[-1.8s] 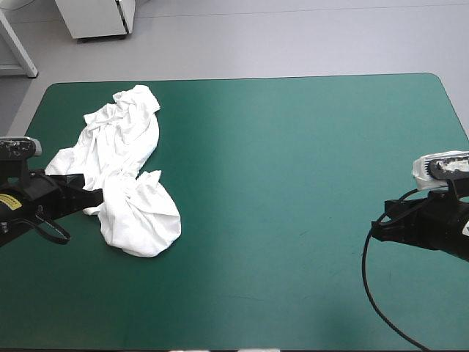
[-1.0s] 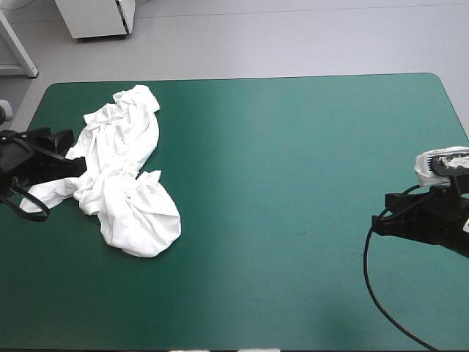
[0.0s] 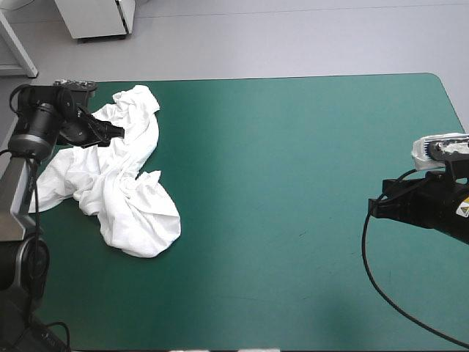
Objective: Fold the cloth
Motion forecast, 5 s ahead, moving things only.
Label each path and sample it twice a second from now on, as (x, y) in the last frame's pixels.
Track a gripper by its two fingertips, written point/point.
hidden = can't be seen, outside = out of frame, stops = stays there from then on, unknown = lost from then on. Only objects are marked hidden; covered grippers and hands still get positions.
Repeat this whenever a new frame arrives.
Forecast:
white T-shirt: (117, 177) (117, 177) (183, 202) (250, 228) (277, 241) stops
left gripper: (107, 144)/(85, 145) (126, 163)/(104, 166) (199, 210)/(184, 212) (273, 258)/(266, 258) (310, 259)/(295, 263) (301, 208)/(280, 224) (242, 202)/(222, 224) (192, 230)/(177, 250) (179, 248)/(168, 263) (181, 251)/(172, 261) (183, 254)/(177, 259)
right gripper: (385, 184)/(379, 213) (383, 191)/(377, 219) (390, 185)/(381, 215) (397, 179)/(385, 211) (399, 177)/(386, 209) (399, 177)/(385, 210) (398, 177)/(385, 210) (395, 181)/(385, 208) (386, 182)/(383, 202) (372, 176)/(380, 190) (358, 170)/(376, 179)

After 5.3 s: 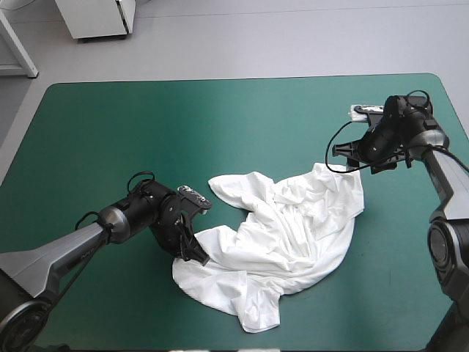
white T-shirt: (276, 242) (276, 242) (277, 241) (278, 214) (275, 140) (264, 93) (263, 120) (273, 172) (272, 191) stops
left gripper: (184, 256)/(180, 257) (184, 256)/(180, 257) (187, 249)/(183, 251) (190, 198)/(186, 200) (157, 85)/(152, 88) (110, 10)/(105, 14) outside (155, 61)/(151, 64) (180, 129)/(176, 131) (176, 127)/(169, 131) (181, 114)/(170, 123)
right gripper: (350, 166)/(374, 172) (347, 180)/(365, 182) (345, 178)/(349, 178) (350, 153)/(354, 154) (381, 78)/(385, 82) (412, 15)/(415, 19) outside (375, 57)/(379, 62) (340, 112)/(344, 115) (335, 120)/(343, 122) (328, 116)/(345, 119)

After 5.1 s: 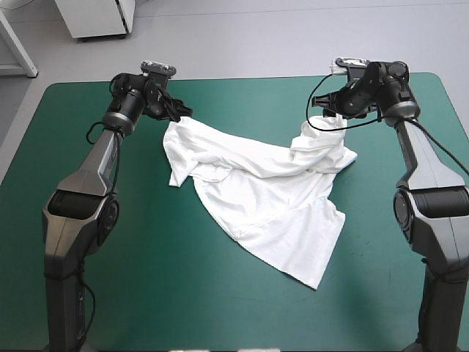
white T-shirt: (271, 189) (271, 189) (271, 189) (271, 189) (271, 189) (271, 189) (271, 189) (271, 189) (271, 189) (266, 161) (261, 132)
left gripper: (182, 111)/(170, 122) (164, 94)/(152, 111) (179, 145)/(164, 153) (182, 162)/(168, 160) (181, 162)/(175, 161) (181, 161)/(177, 161) (182, 161)/(177, 161) (182, 161)/(178, 161) (184, 160)/(180, 160) (176, 111)/(171, 112) (167, 61)/(163, 64)
right gripper: (327, 115)/(346, 119) (339, 108)/(358, 113) (364, 126)/(379, 136) (367, 135)/(383, 144) (365, 136)/(380, 145) (336, 180)/(351, 194) (299, 236)/(314, 257) (284, 255)/(299, 272) (282, 276)/(287, 279) (304, 201)/(308, 204) (326, 125)/(330, 128)

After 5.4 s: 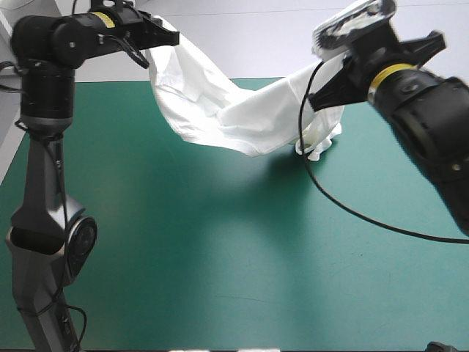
white T-shirt: (256, 110) (246, 102) (245, 142) (262, 162) (267, 175) (273, 187) (275, 192) stops
left gripper: (160, 22)/(157, 26) outside outside outside outside (201, 117)/(196, 120) (197, 105)/(191, 112) (191, 85)/(182, 101) (164, 73)/(153, 97) (156, 129)/(145, 151) (178, 192)/(166, 199)
right gripper: (343, 65)/(347, 69) outside outside outside outside (342, 126)/(347, 128) (344, 113)/(354, 116) (348, 91)/(367, 96) (358, 116)/(372, 131) (376, 154)/(382, 185) (384, 166)/(390, 197)

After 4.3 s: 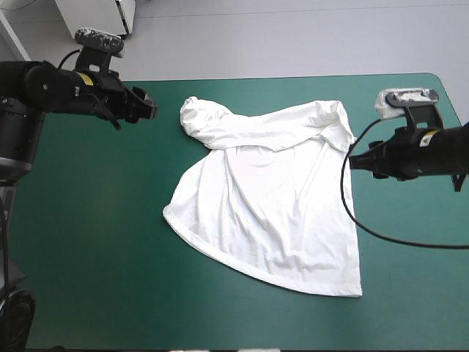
white T-shirt: (275, 192) (275, 192) (275, 192) (275, 192) (275, 192) (275, 192) (271, 180) (264, 142) (275, 115) (278, 124) (248, 140)
left gripper: (144, 92)/(132, 120) (175, 182)/(165, 198) (181, 203)/(168, 199) (177, 206)/(172, 205) (178, 207)/(174, 206) (180, 206)/(175, 206) (178, 185)/(174, 186) (167, 110)/(163, 113) (155, 44)/(151, 48) outside outside
right gripper: (372, 146)/(378, 177) (382, 166)/(389, 197) (386, 166)/(391, 197) (387, 174)/(393, 204) (359, 233)/(367, 259) (343, 276)/(350, 292) (344, 249)/(348, 252) (365, 138)/(368, 143) (402, 61)/(405, 66) outside outside

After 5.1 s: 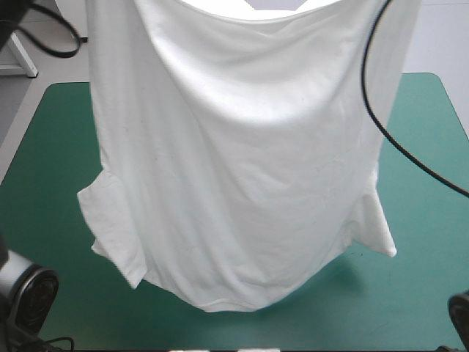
white T-shirt: (242, 143) (255, 66) (260, 53) (260, 98) (261, 138) (264, 172) (264, 197) (263, 204) stops
left gripper: outside outside (159, 6)/(155, 10) (166, 87)/(162, 89) (160, 177)/(156, 179) (154, 247)/(149, 251) (147, 289)/(142, 293) (151, 286)/(144, 307) (145, 232)/(135, 260) (154, 179)/(142, 205) (174, 154)/(164, 173)
right gripper: outside outside (347, 19)/(351, 23) (345, 99)/(349, 102) (360, 199)/(363, 202) (376, 266)/(380, 269) (379, 305)/(383, 309) (375, 292)/(374, 313) (383, 227)/(387, 256) (390, 184)/(394, 216) (389, 175)/(392, 206)

